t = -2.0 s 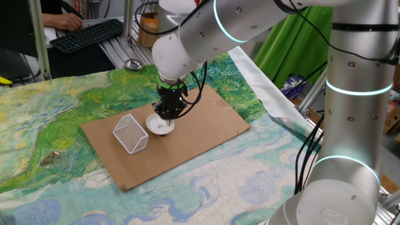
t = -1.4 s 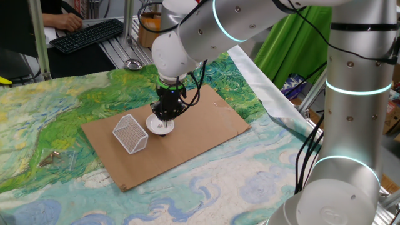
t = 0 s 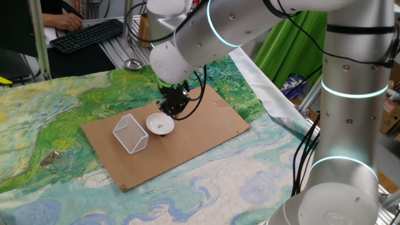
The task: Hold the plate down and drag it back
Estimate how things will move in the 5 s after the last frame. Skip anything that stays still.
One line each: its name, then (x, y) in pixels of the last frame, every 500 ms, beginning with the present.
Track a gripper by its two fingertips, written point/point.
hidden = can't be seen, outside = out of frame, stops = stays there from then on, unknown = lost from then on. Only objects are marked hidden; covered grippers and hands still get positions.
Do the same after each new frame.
gripper: (175, 117)/(175, 117) (173, 117)/(173, 117) (168, 122)/(168, 122) (166, 124)/(166, 124) (165, 124)/(165, 124) (163, 125)/(166, 125) (158, 126)/(168, 125) (158, 126)/(169, 125) stops

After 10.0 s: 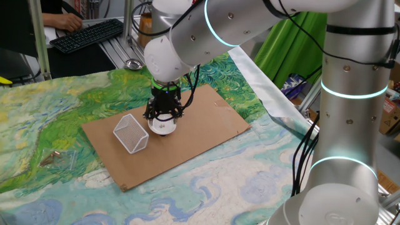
small white plate: (162, 124) (162, 124) (162, 124) (163, 124) (166, 124) (169, 122) (170, 122) (170, 122) (172, 121) stops
gripper: (152, 123)/(173, 121) (155, 124)/(170, 122) (161, 124)/(167, 123) (163, 122)/(168, 122) (166, 121)/(171, 120) (169, 119)/(174, 118) (171, 118)/(176, 117) (172, 117)/(177, 116) (173, 117)/(178, 116) (175, 116)/(180, 115) (177, 115)/(182, 114)

